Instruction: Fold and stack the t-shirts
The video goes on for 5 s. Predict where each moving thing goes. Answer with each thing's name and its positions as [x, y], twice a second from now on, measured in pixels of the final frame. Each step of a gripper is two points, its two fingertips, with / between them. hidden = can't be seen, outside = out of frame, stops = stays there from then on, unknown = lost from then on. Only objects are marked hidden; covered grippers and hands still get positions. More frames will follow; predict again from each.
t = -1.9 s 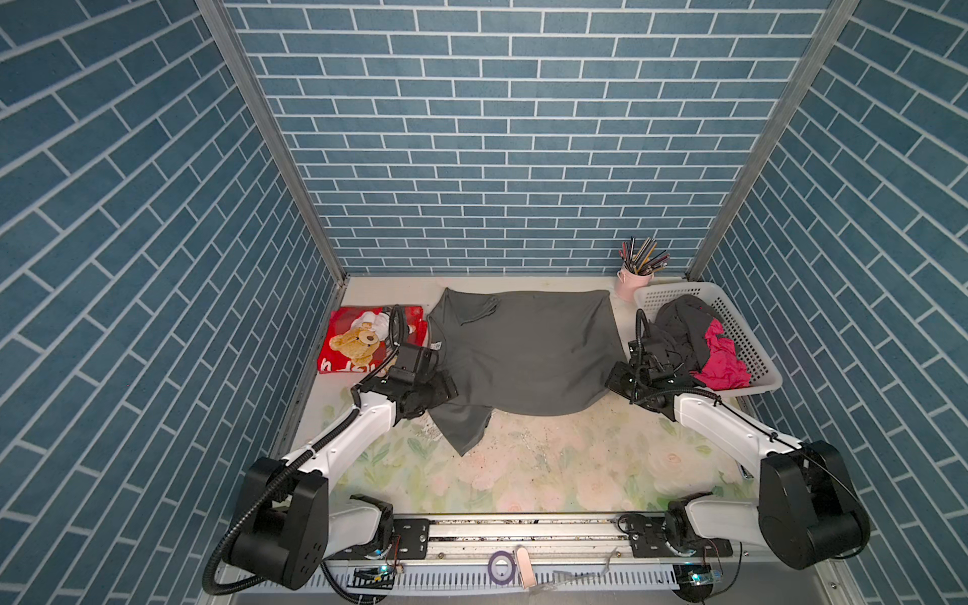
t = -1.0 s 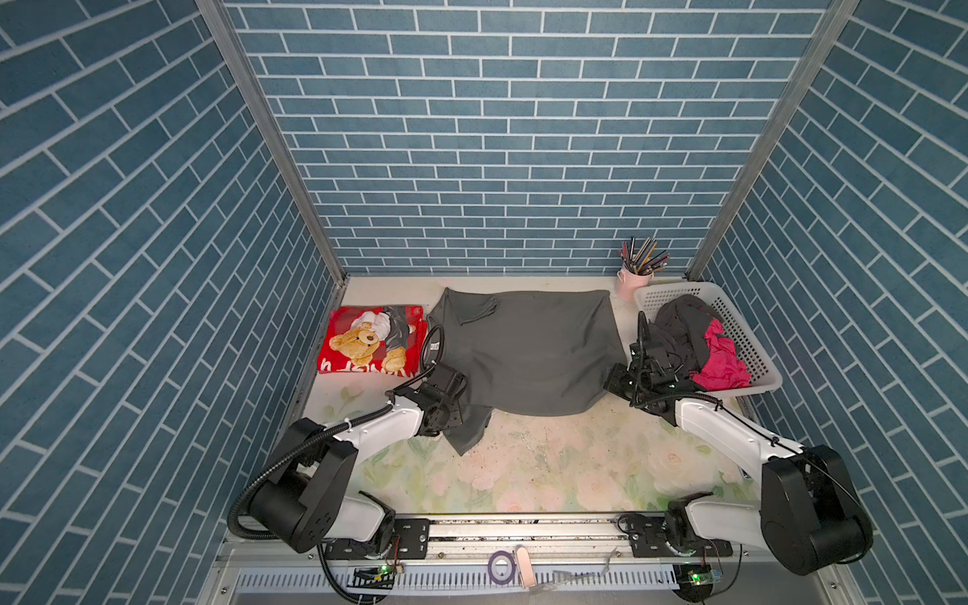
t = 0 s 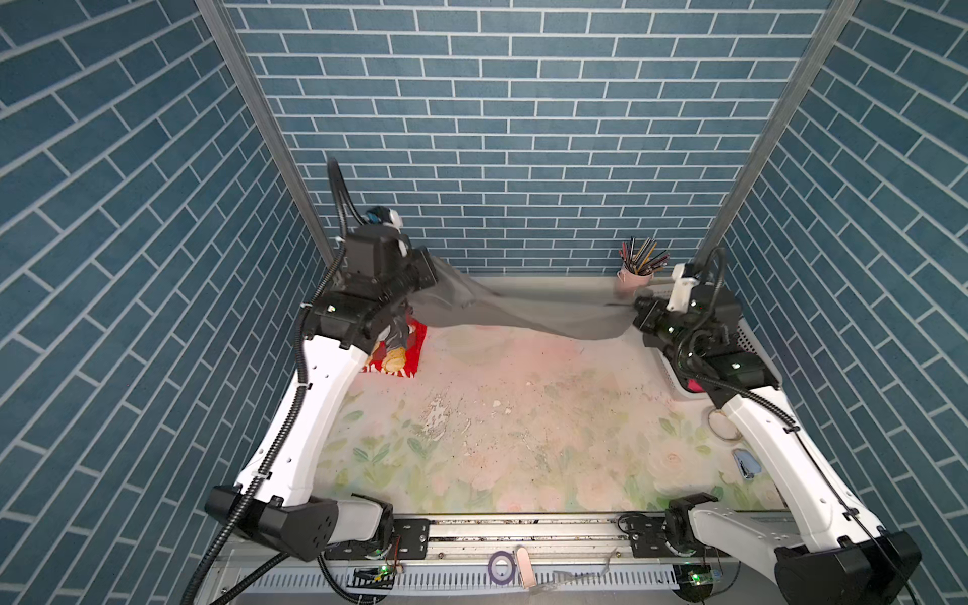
gray t-shirt: [519, 309] [522, 251] [523, 343] [523, 399] stops
robot's left gripper: [425, 254]/[426, 254] [345, 149]/[346, 148] [380, 158]/[381, 158] [454, 328]/[455, 328] [456, 300]/[456, 299] [443, 311]/[443, 310] [444, 307]/[444, 306] [440, 304]/[440, 304] [440, 304]/[440, 304] [441, 305]/[442, 304] [442, 315]/[443, 315]
robot's right gripper: [638, 299]/[638, 299] [730, 205]/[731, 205] [685, 208]/[685, 208] [601, 328]/[601, 328] [606, 316]/[606, 316] [607, 319]/[608, 319] [594, 319]/[604, 322] [601, 319]/[605, 321] [601, 323]/[601, 323] [607, 312]/[607, 313] [609, 337]/[609, 337]

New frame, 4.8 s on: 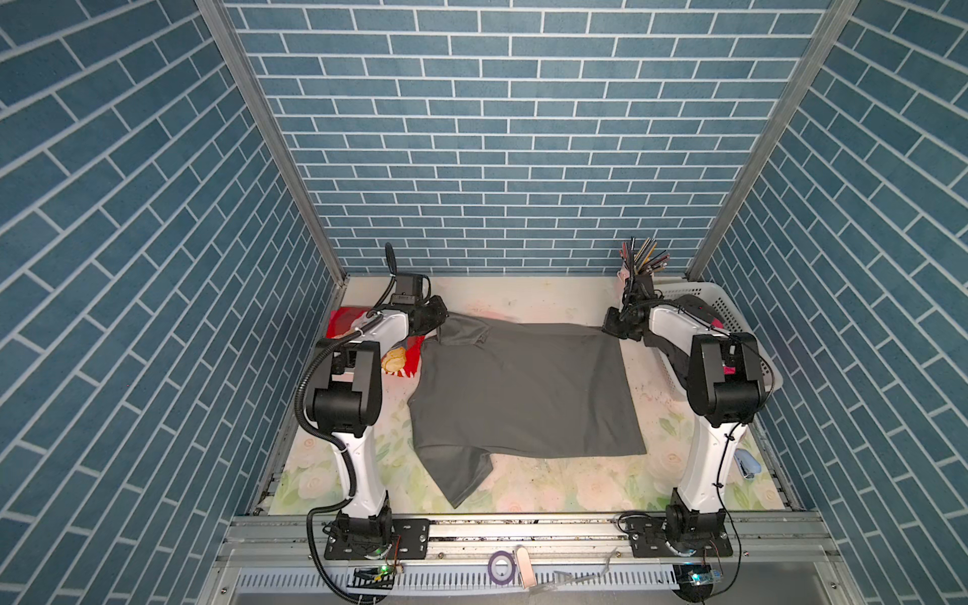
robot's left gripper: [445, 313]/[445, 313] [439, 325]/[439, 325] [439, 358]/[439, 358] [438, 353]/[438, 353] [439, 374]/[439, 373] [440, 385]/[440, 384] [440, 364]/[440, 364] [441, 308]/[441, 307] [443, 312]/[443, 312] [440, 323]/[440, 322] [439, 338]/[439, 337]
robot's right gripper: [608, 329]/[608, 329] [611, 334]/[611, 334] [608, 364]/[608, 364] [617, 355]/[618, 355] [623, 371]/[623, 371] [623, 373]/[623, 373] [619, 368]/[619, 368] [617, 322]/[617, 322] [612, 322]/[612, 322] [614, 344]/[614, 344] [615, 357]/[615, 357]

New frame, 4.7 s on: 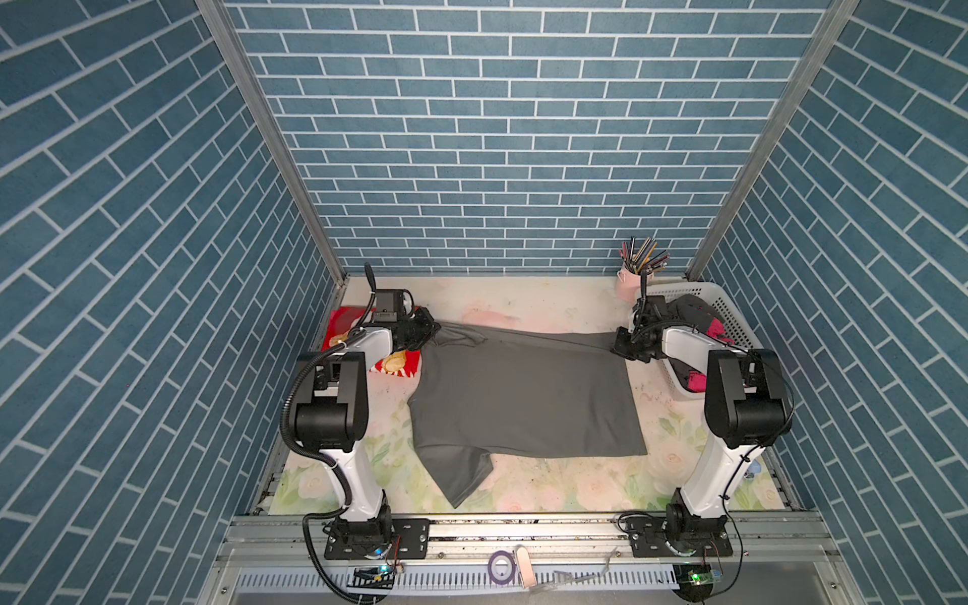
robot's left gripper: [439, 325]/[439, 325] [439, 336]/[439, 336] [438, 351]/[439, 350] [438, 347]/[438, 346] [439, 349]/[442, 346] [436, 358]/[441, 353] [426, 362]/[442, 345] [434, 349]/[448, 331] [432, 317]/[445, 302] [420, 336]/[438, 321] [437, 367]/[456, 354]
robot's right gripper: [615, 349]/[615, 349] [615, 357]/[615, 357] [613, 367]/[613, 367] [611, 366]/[611, 366] [604, 358]/[620, 365] [597, 352]/[623, 361] [594, 351]/[619, 361] [589, 352]/[614, 361] stops

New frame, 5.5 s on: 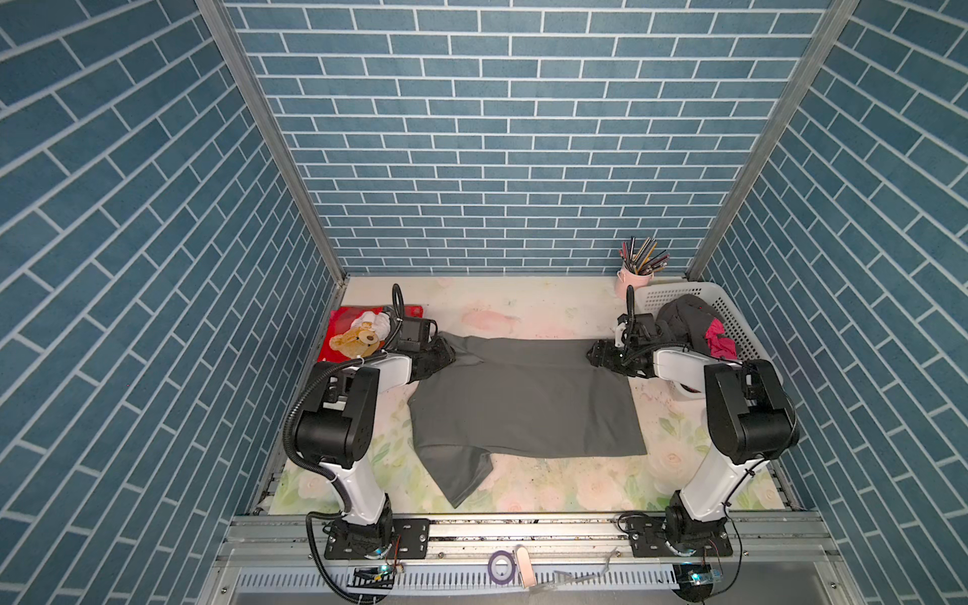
robot's left gripper: [441, 359]/[454, 351] [456, 352]/[456, 352] [454, 335]/[454, 335] [454, 326]/[456, 319] [444, 321]/[453, 309] [443, 354]/[453, 346] [452, 348]/[461, 342] [456, 345]/[456, 345] [458, 333]/[458, 333] [462, 365]/[463, 364] [445, 381]/[462, 365]

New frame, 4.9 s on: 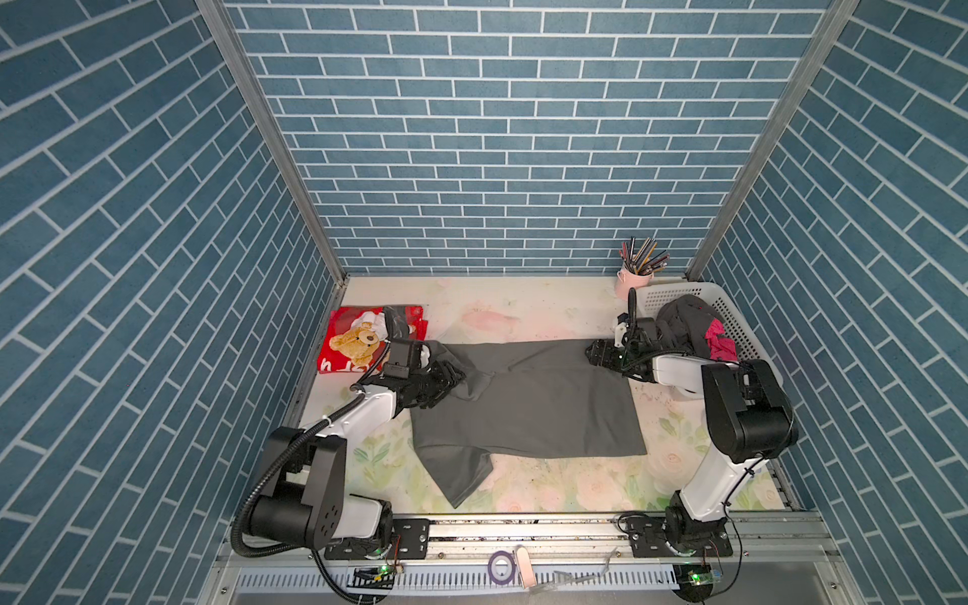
robot's left gripper: [451, 388]/[465, 374] [436, 365]/[457, 352] [434, 363]/[444, 357] [431, 349]/[431, 348] [420, 334]/[428, 330] [430, 333]/[453, 320] [421, 343]/[439, 335] [429, 334]/[432, 332] [417, 329]/[429, 322] [430, 315]/[453, 301] [461, 333]/[481, 319]
robot's right gripper: [585, 353]/[608, 360] [585, 353]/[607, 360] [585, 353]/[607, 360] [586, 354]/[608, 361] [586, 354]/[608, 361] [587, 359]/[611, 368] [589, 359]/[613, 368] [591, 357]/[615, 367] [593, 356]/[617, 366] [597, 356]/[623, 367] [607, 353]/[634, 363]

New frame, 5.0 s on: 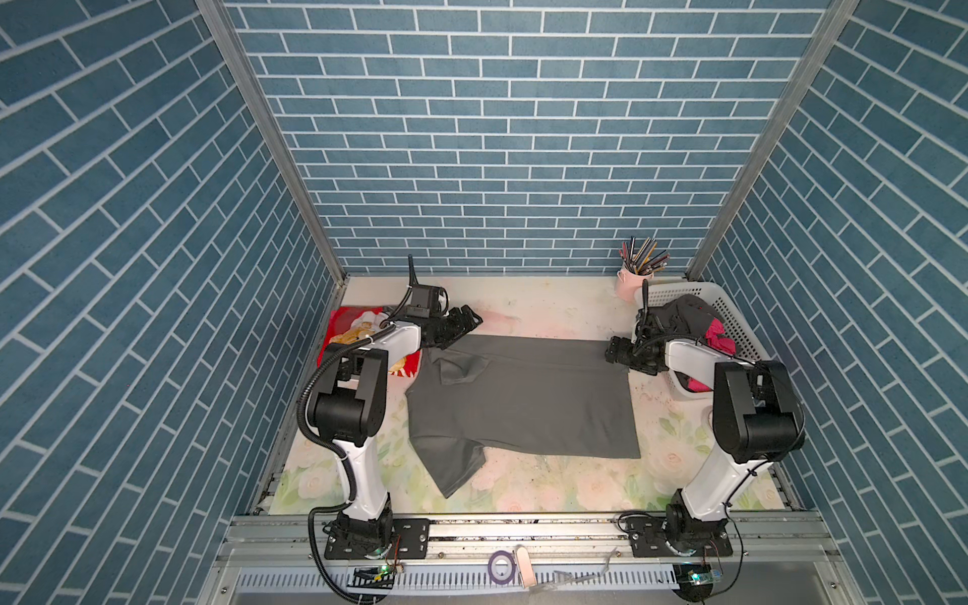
robot's left gripper: [461, 333]/[481, 319] [473, 349]/[493, 335] [447, 331]/[468, 317] [434, 339]/[449, 329] [437, 336]/[446, 330] [432, 330]/[434, 328] [432, 326]/[432, 326] [428, 318]/[428, 318] [422, 318]/[441, 301] [440, 312]/[468, 302] [420, 361]/[451, 351]
robot's right gripper: [607, 353]/[634, 363] [619, 355]/[621, 356] [624, 353]/[625, 354] [623, 354]/[624, 354] [623, 354]/[624, 354] [622, 354]/[623, 354] [622, 354]/[623, 354] [624, 353]/[625, 353] [612, 347]/[624, 351] [601, 338]/[628, 346] [602, 374]/[635, 381]

